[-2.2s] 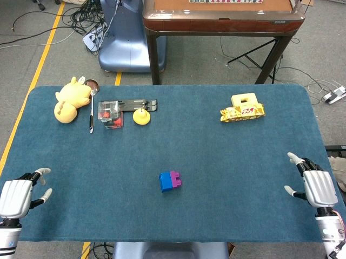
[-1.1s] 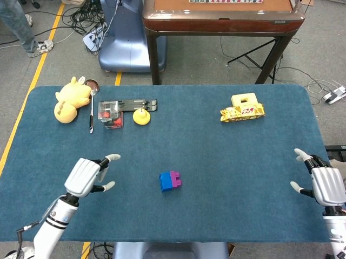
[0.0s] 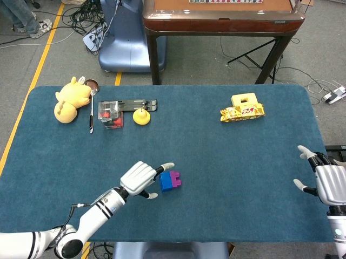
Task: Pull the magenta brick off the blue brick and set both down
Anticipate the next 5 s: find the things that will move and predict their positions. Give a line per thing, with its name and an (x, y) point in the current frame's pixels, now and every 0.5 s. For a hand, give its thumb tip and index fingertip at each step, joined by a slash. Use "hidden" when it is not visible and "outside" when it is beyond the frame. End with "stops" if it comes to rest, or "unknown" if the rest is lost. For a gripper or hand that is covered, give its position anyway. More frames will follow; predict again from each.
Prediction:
left robot hand: (157, 195)/(174, 165) (164, 195)/(182, 168) (170, 196)/(182, 168) (173, 195)/(179, 167) (171, 192)/(175, 166) (169, 192)/(172, 166) (169, 191)/(172, 165) (167, 191)/(169, 166) stops

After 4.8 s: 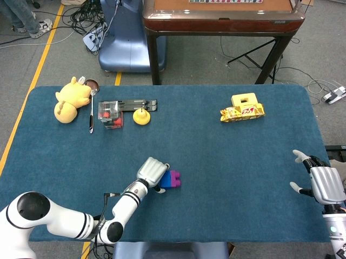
blue brick: (167, 180) (167, 180) (168, 180) (167, 179) (167, 174) (167, 170) (167, 162) (167, 158) (166, 154) (168, 154) (169, 154)
magenta brick: (175, 179) (176, 179) (176, 181) (176, 179) (175, 175) (176, 169) (176, 161) (176, 156) (175, 152) (177, 152) (179, 152)
left robot hand: (164, 190)/(169, 167) (165, 190)/(168, 167) (164, 190)/(169, 167) (164, 189)/(167, 168) (163, 185)/(165, 164) (166, 181)/(165, 160) (168, 173)/(165, 153) (169, 169)/(165, 148) (169, 165)/(164, 145) (171, 165)/(166, 145) (171, 165)/(167, 145)
right robot hand: (291, 183)/(294, 151) (290, 183)/(293, 151) (290, 183)/(293, 151) (287, 181)/(290, 149) (267, 174)/(267, 146) (242, 168)/(238, 143) (220, 168)/(215, 142) (205, 167)/(199, 139) (197, 164)/(192, 137) (190, 163)/(186, 135) (184, 165)/(180, 137)

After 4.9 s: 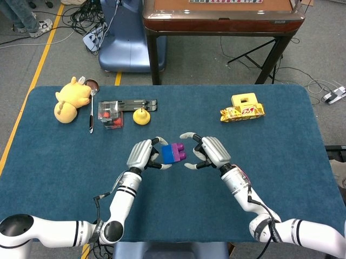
blue brick: (169, 154) (169, 154) (169, 154) (170, 155) (170, 156) (170, 156) (170, 156) (170, 156) (169, 156) (167, 159) (161, 166)
magenta brick: (178, 152) (179, 153) (178, 153) (180, 153) (180, 155) (180, 155) (180, 155) (180, 155) (184, 154) (190, 155) (198, 159)
left robot hand: (171, 165)/(167, 145) (171, 166)/(168, 145) (171, 166)/(167, 145) (172, 166)/(168, 146) (172, 167)/(169, 147) (171, 167)/(168, 147) (172, 167)/(169, 147) (172, 167)/(168, 147) (170, 168)/(167, 148) (166, 169)/(163, 149) (158, 176)/(157, 156)
right robot hand: (185, 165)/(181, 137) (182, 165)/(177, 137) (181, 165)/(176, 138) (179, 165)/(175, 139) (178, 165)/(174, 144) (177, 166)/(174, 145) (176, 165)/(174, 145) (177, 165)/(174, 145) (181, 165)/(178, 145) (188, 166)/(184, 146) (196, 169)/(192, 149)

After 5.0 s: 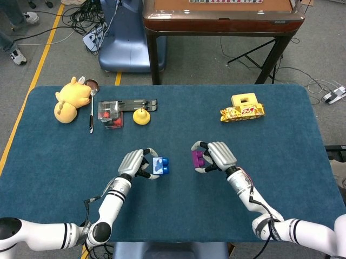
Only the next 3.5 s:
blue brick: (161, 166) (160, 170) (161, 173) (162, 177) stops
left robot hand: (158, 176)/(157, 156) (158, 181)/(157, 161) (158, 183)/(159, 164) (159, 187)/(160, 168) (152, 186)/(154, 152) (120, 179)/(121, 143) (73, 181)/(67, 145) (37, 194)/(28, 158)
right robot hand: (196, 169)/(192, 149) (198, 173)/(194, 154) (200, 172)/(192, 138) (202, 169)/(196, 135) (210, 167)/(205, 131) (243, 170)/(239, 135) (270, 180)/(267, 147) (284, 187)/(283, 154)

